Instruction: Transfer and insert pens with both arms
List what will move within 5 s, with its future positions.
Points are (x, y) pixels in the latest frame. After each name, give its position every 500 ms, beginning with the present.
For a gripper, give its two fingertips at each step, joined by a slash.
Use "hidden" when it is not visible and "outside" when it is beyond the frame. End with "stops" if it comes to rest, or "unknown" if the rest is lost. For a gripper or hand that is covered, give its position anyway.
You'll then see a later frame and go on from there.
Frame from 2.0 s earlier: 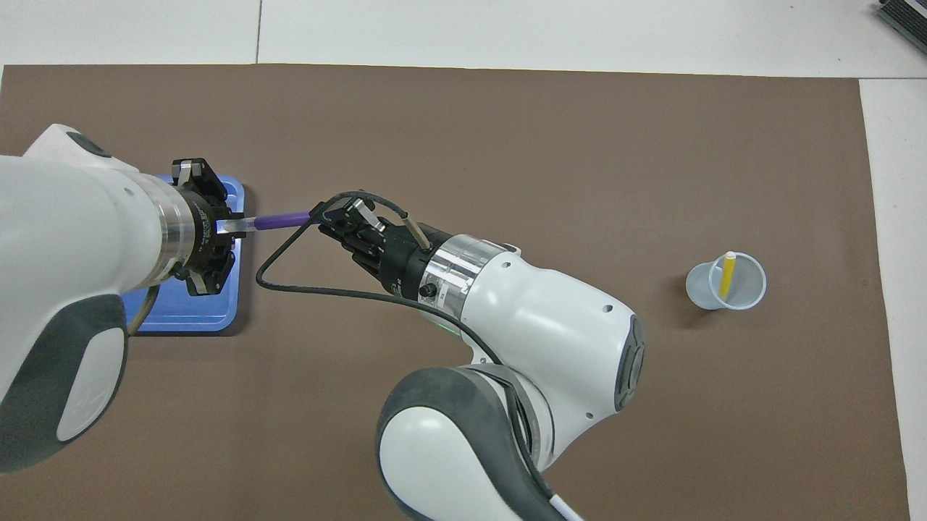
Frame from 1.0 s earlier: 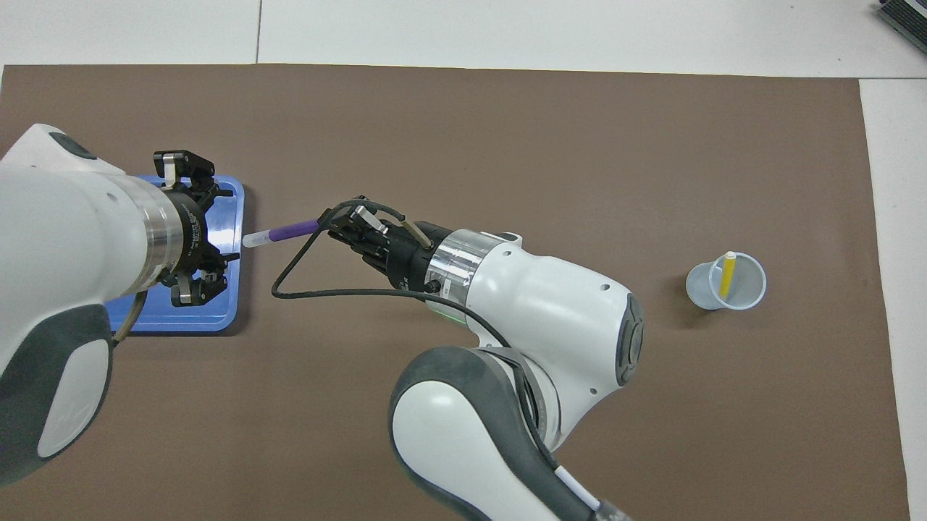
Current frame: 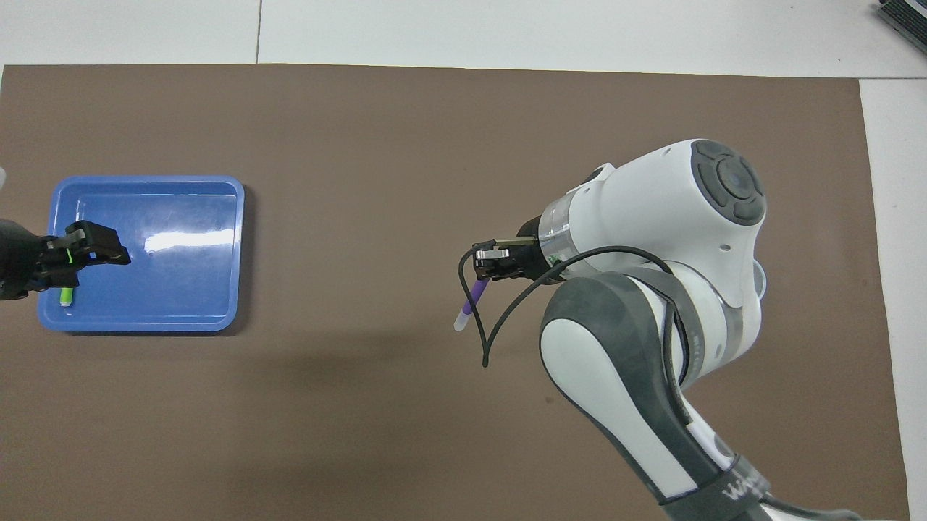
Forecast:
purple pen: (474, 298) (607, 308) hidden hidden hidden hidden hidden hidden hidden hidden hidden
robot's left gripper: (121, 254)/(71, 276) (89, 273)/(40, 283) (87, 264)/(43, 269) (92, 255)/(56, 259) (94, 248)/(59, 249) (94, 235)/(62, 234) (84, 227)/(52, 226) (85, 224)/(51, 223) (90, 226)/(55, 226) (92, 220)/(57, 220) (99, 217)/(60, 218)
robot's right gripper: (494, 274)/(482, 273) (608, 287)/(597, 291) (725, 279)/(716, 288) (736, 253)/(728, 263) (723, 255)/(716, 265) (737, 258)/(718, 281) (722, 255)/(682, 297) (615, 274)/(565, 300) (551, 287)/(501, 285) (481, 296)/(432, 275) (464, 293)/(420, 261)

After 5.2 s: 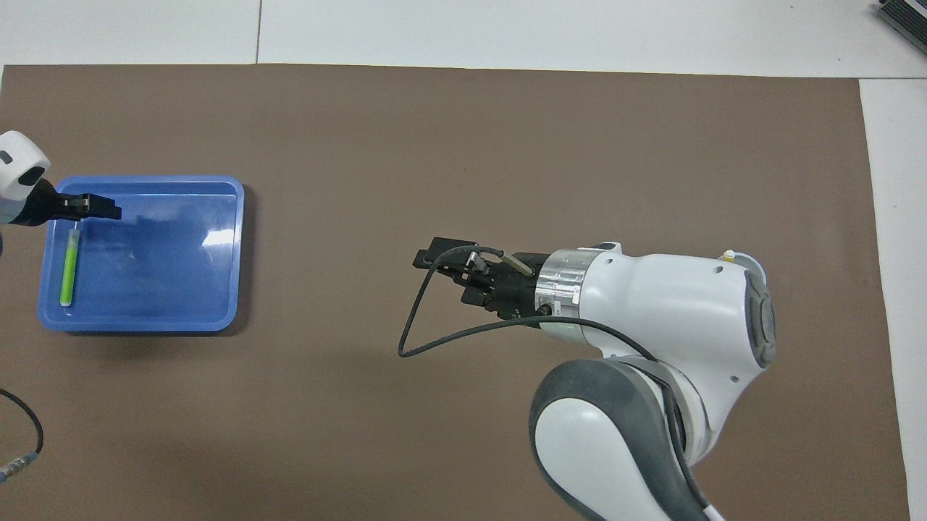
green pen: (70, 268) (70, 268) (70, 268) (72, 269) (74, 269) (78, 269) (86, 265) (90, 247) (88, 232) (93, 218) (139, 198)
robot's left gripper: (114, 212)/(75, 214) (105, 217)/(66, 220) (97, 221)/(58, 223) (107, 237)/(69, 239) (97, 243)/(71, 244) (85, 242)/(74, 243) (86, 240)/(77, 241) (93, 214)/(84, 216) (77, 197)/(68, 202) (70, 188)/(62, 197) (94, 176)/(90, 188)

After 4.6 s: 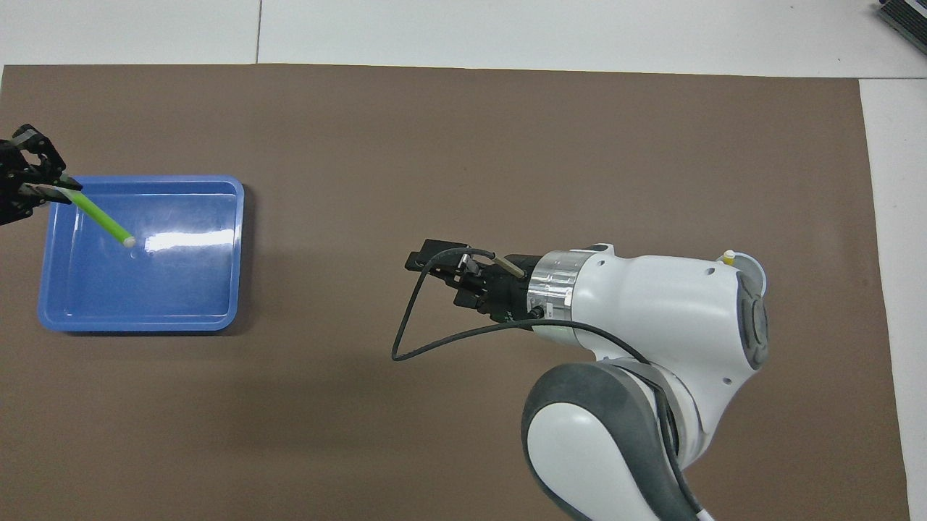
green pen: (96, 214) (157, 192) (229, 194) (262, 214) (271, 229) (276, 241) (275, 242) (275, 242) (275, 242) (275, 241) (283, 242)
robot's left gripper: (70, 184)/(63, 194) (117, 174)/(115, 187) (190, 183)/(190, 197) (232, 212)/(232, 225) (241, 229)/(241, 243) (239, 232)/(239, 246) (238, 233)/(238, 247) (238, 233)/(238, 247) (238, 233)/(238, 247) (238, 234)/(238, 247) (233, 218)/(233, 261)
robot's right gripper: (455, 296)/(411, 262) (451, 297)/(409, 260) (446, 282)/(413, 237) (418, 265)/(387, 216) (376, 252)/(347, 197) (340, 264)/(308, 211) (321, 262)/(294, 221) (317, 253)/(299, 224) (311, 244)/(303, 231) stops

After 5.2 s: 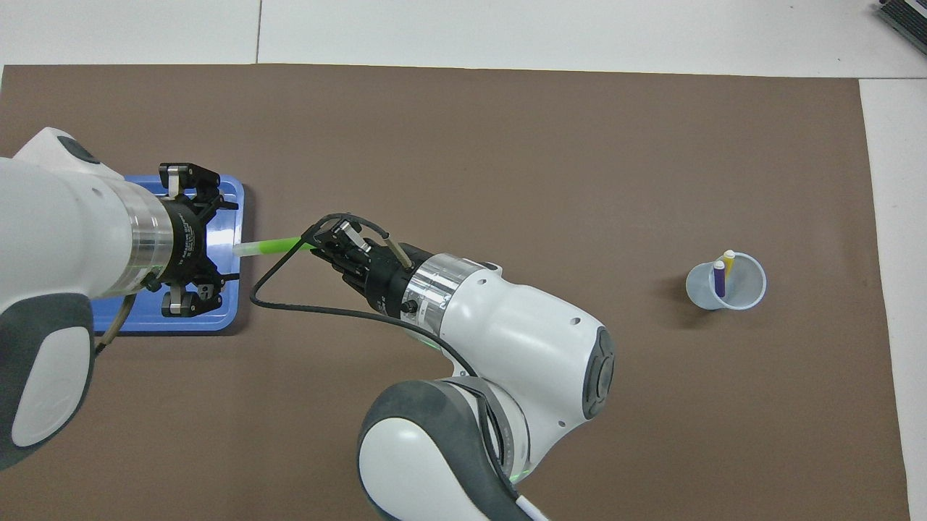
green pen: (290, 243) (341, 273) (435, 305) (541, 317) (642, 324) hidden (747, 275) (733, 276) (721, 280) stops
robot's left gripper: (228, 207)/(229, 271) (194, 200)/(175, 259) (113, 219)/(61, 258) (91, 233)/(20, 260) (83, 232)/(10, 257) (92, 231)/(18, 255) (78, 230)/outside (101, 228)/(20, 246) (99, 224)/(18, 241) (101, 224)/(20, 240) (93, 223)/(11, 240)
robot's right gripper: (315, 243)/(308, 233) (358, 265)/(349, 259) (447, 293)/(436, 291) (546, 294)/(535, 296) (660, 297)/(650, 305) (736, 278)/(728, 289) (753, 258)/(746, 269) (740, 258)/(733, 268) (736, 256)/(721, 278) (765, 253)/(729, 302) (775, 253)/(733, 299)

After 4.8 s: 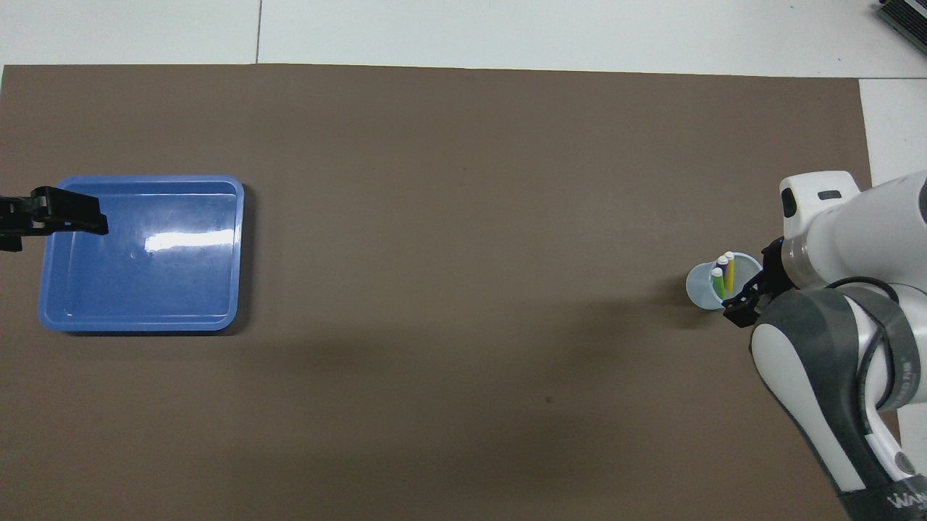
robot's right gripper: (767, 257)/(730, 305) (787, 278)/(736, 316) (782, 302)/(723, 332) (787, 300)/(725, 324) (800, 276)/(737, 295) (805, 261)/(741, 279) stops

